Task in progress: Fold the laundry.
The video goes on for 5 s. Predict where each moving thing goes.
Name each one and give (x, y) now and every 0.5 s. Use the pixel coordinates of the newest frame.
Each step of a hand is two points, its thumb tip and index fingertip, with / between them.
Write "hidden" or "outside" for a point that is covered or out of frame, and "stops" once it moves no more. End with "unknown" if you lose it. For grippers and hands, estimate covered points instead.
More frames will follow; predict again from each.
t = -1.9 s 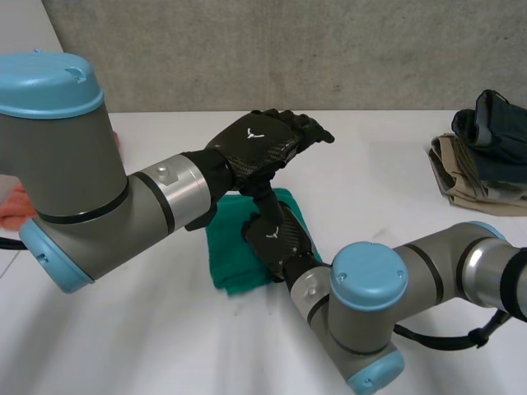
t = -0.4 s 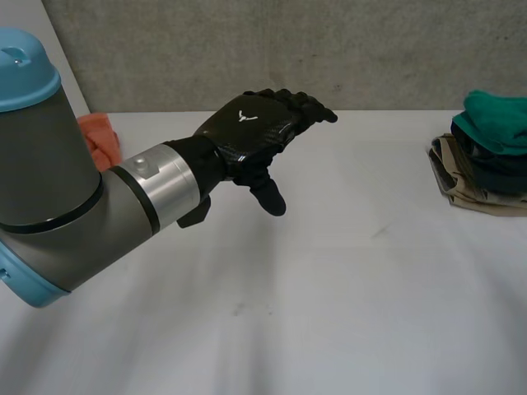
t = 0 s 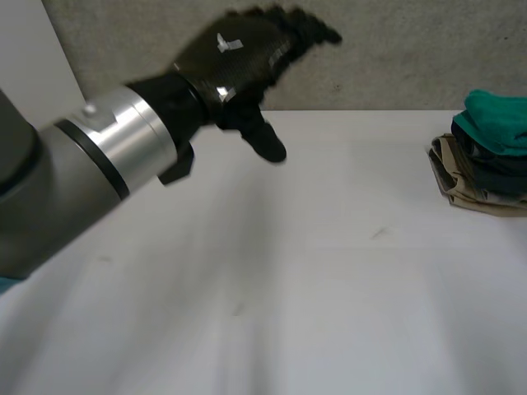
orange towel: hidden (71, 179) (87, 175) (257, 221) (290, 251) (291, 255) (290, 247) (302, 235) (301, 236) (302, 234) (278, 200)
left robot hand: (281, 159)/(340, 39) (49, 169)/(68, 105) (86, 163)/(98, 134) (222, 195)/(241, 163) (213, 241)/(246, 179) (216, 256)/(239, 218) (208, 236)/(219, 219) (179, 225)/(193, 194) (164, 225)/(184, 179) (178, 218)/(188, 192) (106, 129)/(106, 116)
right robot hand: outside (374, 221)/(338, 143) (379, 262)/(343, 189) (370, 253)/(355, 177) (383, 267)/(352, 191) (381, 284)/(343, 234) (388, 255)/(359, 224) (416, 193)/(402, 179) (412, 205)/(402, 194) (418, 200)/(408, 190) outside

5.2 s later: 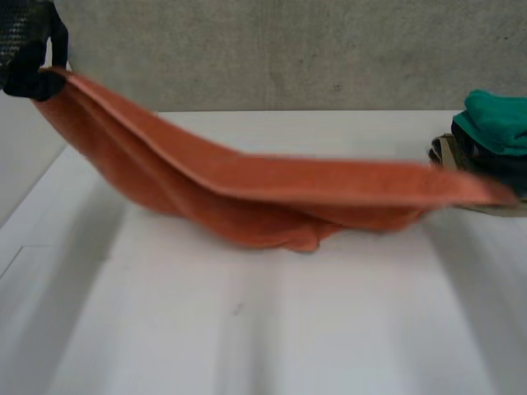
orange towel: (263, 181) (258, 230) (257, 239) (247, 233) (251, 235) (264, 238) (281, 238) (278, 206) (270, 165) (274, 208) (277, 233)
left robot hand: (61, 81)/(59, 69) (112, 161)/(116, 148) (116, 176)/(120, 164) (91, 158)/(94, 145) (98, 171)/(100, 158) (97, 181)/(99, 169) (85, 184)/(86, 173) (96, 180)/(100, 166) (113, 175)/(120, 156) (121, 192)/(138, 164) (136, 198)/(158, 163)
right robot hand: outside (408, 295)/(377, 239) (404, 310)/(374, 243) (417, 277)/(381, 193) (388, 298)/(375, 238) (407, 272)/(398, 234) (464, 207)/(442, 182) (448, 188)/(429, 163) (413, 179)/(402, 154) (428, 211)/(410, 185) (439, 224)/(415, 186)

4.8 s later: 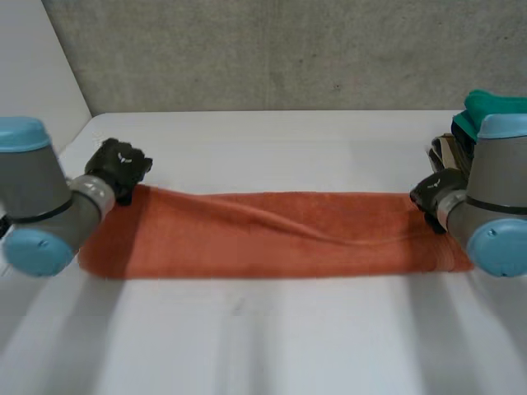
orange towel: (276, 234) (280, 232) (280, 232) (280, 232) (280, 232) (280, 232) (283, 230) (313, 244) (279, 246) (254, 250) (240, 257)
left robot hand: (126, 202)/(148, 169) (152, 192)/(172, 155) (152, 206)/(174, 169) (156, 190)/(169, 141) (168, 195)/(186, 131) (179, 199)/(203, 122) (181, 203)/(207, 123) (162, 187)/(185, 100) (181, 196)/(206, 109) (185, 200)/(209, 112) (167, 197)/(184, 106)
right robot hand: (437, 230)/(415, 203) (441, 216)/(414, 160) (404, 200)/(385, 167) (444, 250)/(417, 186) (457, 255)/(435, 201) (470, 260)/(452, 216) (462, 249)/(455, 236) (431, 200)/(408, 166) (374, 255)/(345, 200) (312, 286)/(275, 219) (244, 282)/(196, 215)

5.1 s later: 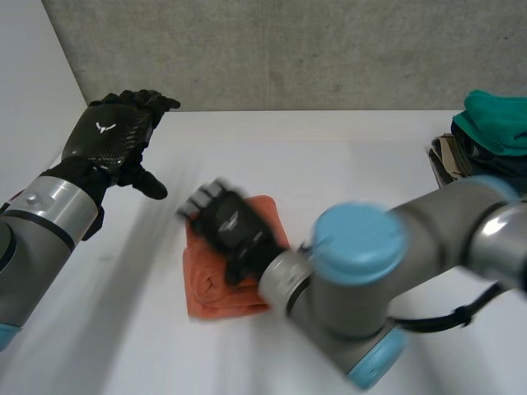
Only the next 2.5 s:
orange towel: (237, 258) (234, 259) (232, 260) (281, 209) (365, 124) (448, 38)
left robot hand: (163, 196)/(179, 105) (205, 196)/(237, 103) (247, 195)/(295, 101) (261, 191)/(314, 95) (255, 185)/(308, 85) (249, 178)/(303, 75)
right robot hand: (231, 281)/(180, 214) (244, 296)/(199, 225) (257, 310)/(217, 237) outside outside outside

